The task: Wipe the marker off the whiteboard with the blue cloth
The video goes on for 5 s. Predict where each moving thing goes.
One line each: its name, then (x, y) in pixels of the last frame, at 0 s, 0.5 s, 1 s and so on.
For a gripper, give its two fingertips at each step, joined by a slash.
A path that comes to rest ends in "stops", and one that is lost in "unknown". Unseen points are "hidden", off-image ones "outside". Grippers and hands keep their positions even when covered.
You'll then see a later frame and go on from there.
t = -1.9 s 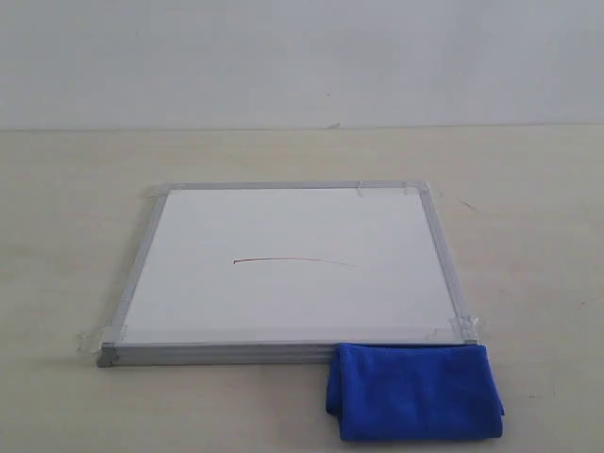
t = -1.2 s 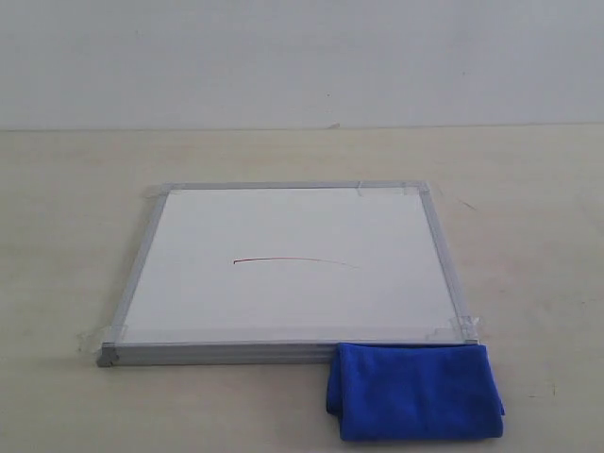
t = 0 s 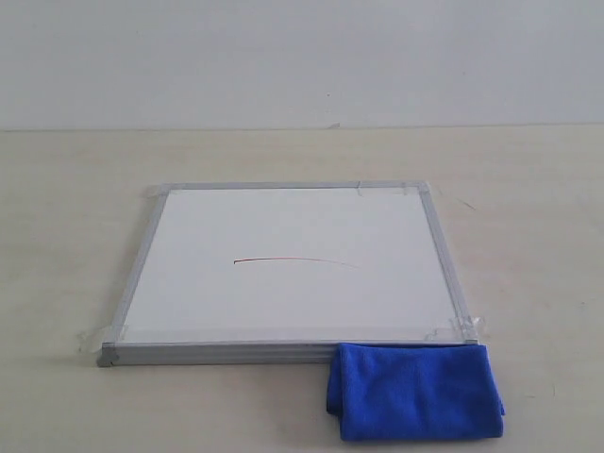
blue cloth: (415, 392) (415, 392) (415, 392) (415, 393) (415, 394) (415, 394) (406, 395) (376, 319) (349, 220) (337, 225) (327, 230)
black robot gripper: outside (470, 239)/(481, 210) (409, 389)/(427, 359) (407, 406)/(421, 362) (405, 424)/(415, 366) (404, 434)/(412, 372) (392, 415)/(400, 378) (360, 326)/(372, 306) (335, 225)/(350, 208) (324, 232)/(339, 216) (316, 239)/(330, 223)

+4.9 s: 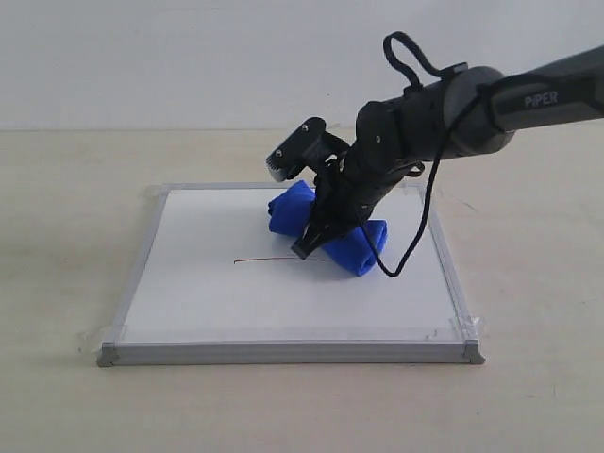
blue cloth: (327, 229) (325, 233) (302, 243) (326, 244) (346, 236) (321, 248) (272, 252) (248, 254) (276, 232) (306, 218) (313, 226)
black robot gripper: (316, 238)/(330, 223) (314, 242)/(328, 226) (292, 250)/(306, 234) (315, 255)/(328, 238) (335, 247)/(348, 230) (312, 260)/(325, 243) (263, 263)/(276, 245) (238, 266)/(252, 248) (267, 241)/(279, 225) (295, 224)/(307, 210) (299, 233)/(312, 217)

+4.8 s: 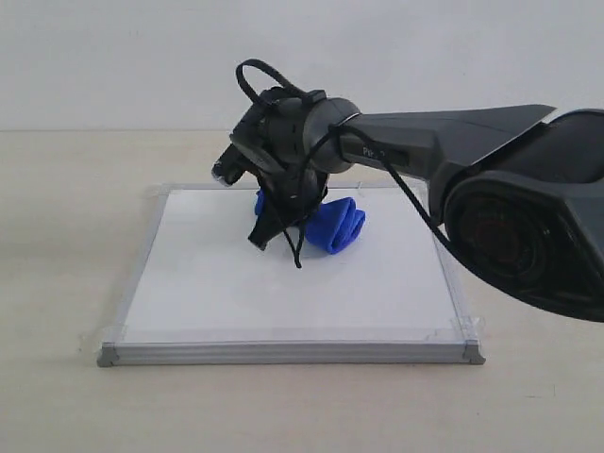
blue cloth: (311, 220) (316, 234) (321, 249) (387, 237) (485, 214) (488, 254) stops
black robot gripper: (296, 226)/(310, 211) (303, 242)/(317, 226) (310, 258)/(324, 240) (375, 240)/(390, 226) (472, 211)/(489, 201) (477, 252)/(494, 243) (471, 254)/(498, 246) (454, 243)/(511, 237) (448, 233)/(512, 230) (461, 239)/(510, 231) (484, 237)/(510, 222)

